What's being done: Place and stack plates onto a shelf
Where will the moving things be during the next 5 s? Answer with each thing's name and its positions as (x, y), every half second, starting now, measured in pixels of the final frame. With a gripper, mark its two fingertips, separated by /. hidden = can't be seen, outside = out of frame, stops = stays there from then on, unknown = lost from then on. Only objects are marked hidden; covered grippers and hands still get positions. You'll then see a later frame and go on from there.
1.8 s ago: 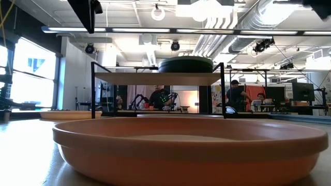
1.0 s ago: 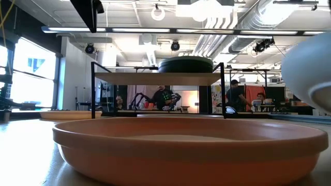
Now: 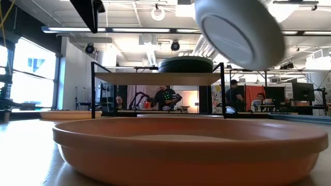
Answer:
light grey plate: (239, 28) (207, 20) (194, 35) (190, 41) (186, 48) (185, 52) (185, 56) stops
robot's left gripper: (95, 34)/(93, 31) (97, 35)/(95, 33) (89, 42)/(88, 41) (82, 44)/(84, 44) (85, 45)/(87, 45) (89, 45)/(92, 45) stops
robot's right gripper: outside (195, 5)/(195, 5) (192, 27)/(192, 27) (190, 37)/(190, 37) (192, 38)/(192, 38) (192, 45)/(192, 45) (194, 51)/(194, 51) stops

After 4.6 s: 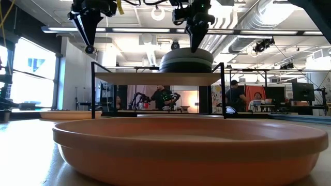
robot's left gripper: (89, 45)/(92, 45) (89, 45)/(92, 45) (89, 45)/(92, 45) (89, 45)/(92, 45) (89, 45)/(92, 45) (89, 45)/(92, 45) (83, 44)/(86, 43) (54, 51)/(52, 51) (24, 86)/(20, 88) (50, 91)/(47, 93) (62, 94)/(62, 96)
robot's right gripper: (193, 52)/(193, 52) (192, 52)/(191, 52) (192, 53)/(191, 53) (191, 62)/(190, 62) (187, 66)/(186, 66) (190, 66)/(189, 65) (190, 49)/(189, 49) (190, 46)/(190, 47) stops

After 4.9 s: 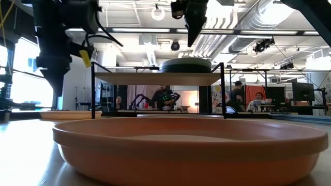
orange plate: (71, 115) (71, 115) (71, 115) (71, 115) (71, 115) (71, 115) (70, 115) (67, 112) (65, 104) (64, 88) (72, 69)
robot's left gripper: (61, 93)/(61, 95) (59, 103)/(58, 106) (57, 107)/(55, 111) (66, 109)/(65, 112) (71, 108)/(70, 112) (67, 113)/(65, 117) (65, 115)/(64, 117) (59, 114)/(59, 114) (59, 106)/(59, 106) (56, 89)/(56, 89) (71, 67)/(71, 67)
robot's right gripper: (189, 45)/(189, 46) (189, 45)/(189, 46) (188, 45)/(190, 46) (185, 43)/(187, 45) (184, 42)/(187, 44) (184, 42)/(186, 44) (184, 42)/(186, 44) (184, 42)/(187, 44) (183, 41)/(186, 44) (180, 41)/(183, 43) (179, 40)/(183, 43)

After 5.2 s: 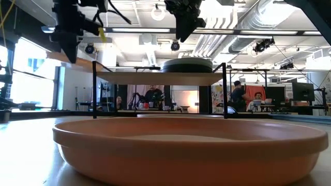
orange plate: (76, 62) (69, 55) (85, 44) (113, 41) (133, 47) (134, 54) (134, 61) (135, 67) (135, 68) (134, 71) (134, 71)
robot's left gripper: (75, 62)/(75, 62) (70, 58)/(70, 58) (84, 44)/(84, 44) (110, 38)/(110, 38) (129, 48)/(129, 48) (130, 62)/(130, 62) (131, 64)/(131, 64) (132, 64)/(132, 64) (132, 64)/(132, 64) (132, 64)/(131, 64) (130, 57)/(130, 57)
robot's right gripper: (178, 39)/(181, 41) (177, 38)/(180, 40) (176, 38)/(179, 40) (182, 29)/(186, 30) (185, 19)/(189, 21) (185, 19)/(189, 21) stops

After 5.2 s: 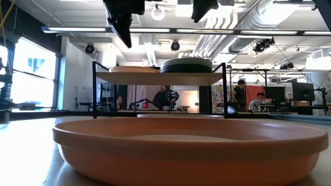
beige plate: (180, 119) (180, 119) (180, 119) (180, 119) (180, 119) (180, 119) (180, 119) (182, 119) (184, 114) (176, 98) (164, 74)
robot's left gripper: (130, 48)/(130, 48) (90, 39)/(90, 39) (61, 21)/(61, 19) (54, 35)/(52, 33) (56, 38)/(54, 35) (70, 34)/(69, 31) (71, 34)/(70, 31) (74, 33)/(73, 30) stops
robot's right gripper: (193, 19)/(195, 22) (193, 0)/(194, 6) outside/(190, 5) (180, 28)/(179, 36) (176, 74)/(176, 78) (189, 105)/(188, 106) (196, 117)/(194, 117) (199, 128)/(197, 127) (198, 125)/(198, 125) (171, 82)/(171, 82) (154, 46)/(154, 46)

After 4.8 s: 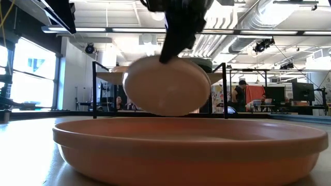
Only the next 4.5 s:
beige plate: (167, 86) (160, 57) (158, 42) (149, 35) (147, 34) (147, 33) (142, 37) (129, 51) (126, 48) (128, 33)
robot's left gripper: (75, 33)/(74, 30) (78, 37)/(78, 34) (81, 43)/(85, 38) (83, 44)/(89, 39) (101, 50)/(107, 45) (107, 57)/(112, 51) (112, 56)/(113, 55) (110, 59)/(110, 58) (105, 59)/(106, 59) (107, 48)/(107, 48)
robot's right gripper: (162, 62)/(162, 62) (149, 22)/(149, 22) (160, 12)/(160, 12) (158, 8)/(158, 8) (156, 7)/(156, 7) (156, 9)/(156, 9) (155, 8)/(155, 8) (157, 10)/(157, 13) (153, 2)/(154, 11) outside

